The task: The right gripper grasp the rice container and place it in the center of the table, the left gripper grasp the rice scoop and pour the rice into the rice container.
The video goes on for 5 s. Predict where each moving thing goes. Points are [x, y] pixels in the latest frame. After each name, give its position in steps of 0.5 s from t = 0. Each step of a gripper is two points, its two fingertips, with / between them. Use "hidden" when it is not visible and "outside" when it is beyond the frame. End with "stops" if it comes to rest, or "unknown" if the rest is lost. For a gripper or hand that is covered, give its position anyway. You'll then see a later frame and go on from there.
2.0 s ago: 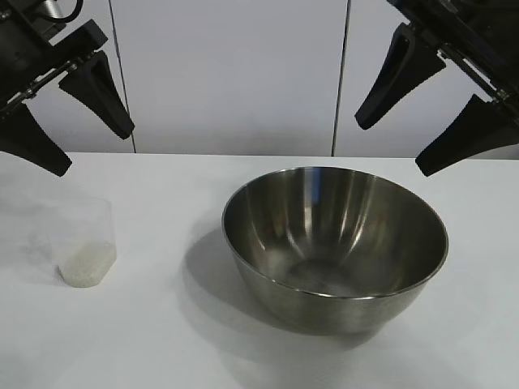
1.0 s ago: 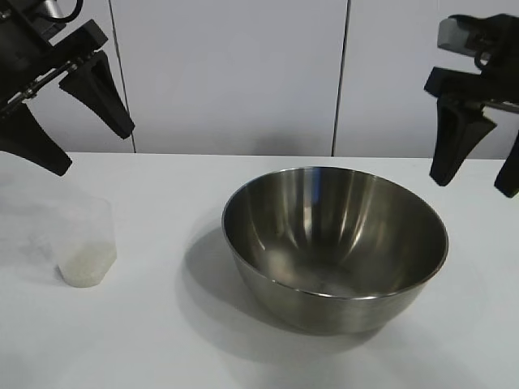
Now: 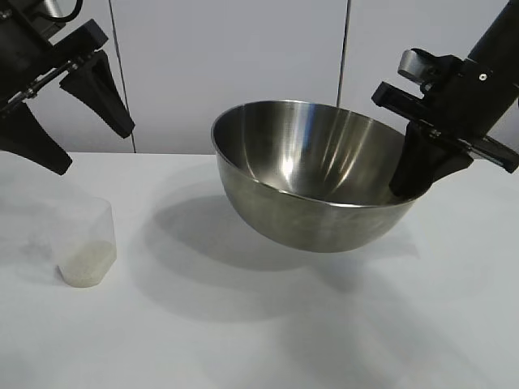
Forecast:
stainless steel bowl: [318, 174] [269, 195] [220, 216] [219, 229] [220, 234] stops
right gripper: [396, 191]/[410, 196] [352, 209]/[364, 214] [308, 226]/[319, 231] [301, 223]/[324, 231] [291, 194]/[341, 207] [469, 94]/[512, 98] outside outside outside outside outside

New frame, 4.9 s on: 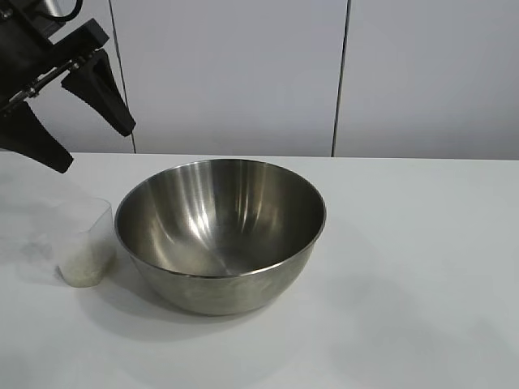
clear plastic rice scoop: [79, 241] [79, 241] [79, 241] [79, 241] [79, 241] [79, 241] [81, 238] [81, 238] [84, 238] [81, 222] [72, 179]
left gripper: [131, 132]/[67, 169] [132, 120]/[71, 152] [117, 73]/[65, 88] outside outside outside [54, 241]/[49, 256] [56, 253]/[52, 265] [62, 238]/[56, 250] [62, 207]/[53, 219] [49, 158]/[44, 168]

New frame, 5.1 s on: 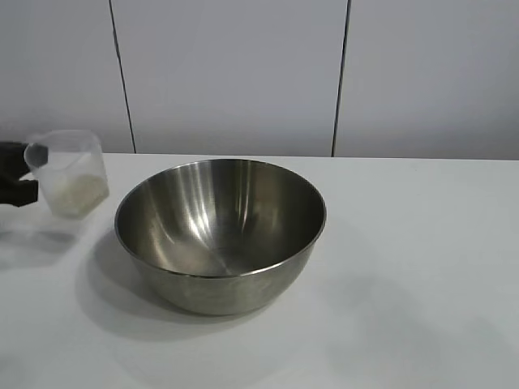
clear plastic rice scoop: [71, 172] [132, 152] [165, 118] [188, 159] [177, 132] [104, 87] [48, 128] [42, 211] [41, 236] [45, 241] [47, 243]
left gripper: [47, 150]/[43, 160] [118, 97]/[113, 109] [154, 71]/[149, 81] [213, 100]/[204, 112] [193, 85]/[186, 95] [102, 57]/[97, 68] outside [10, 216]/[6, 225] [14, 213]/[9, 224] [18, 224]/[8, 234] outside

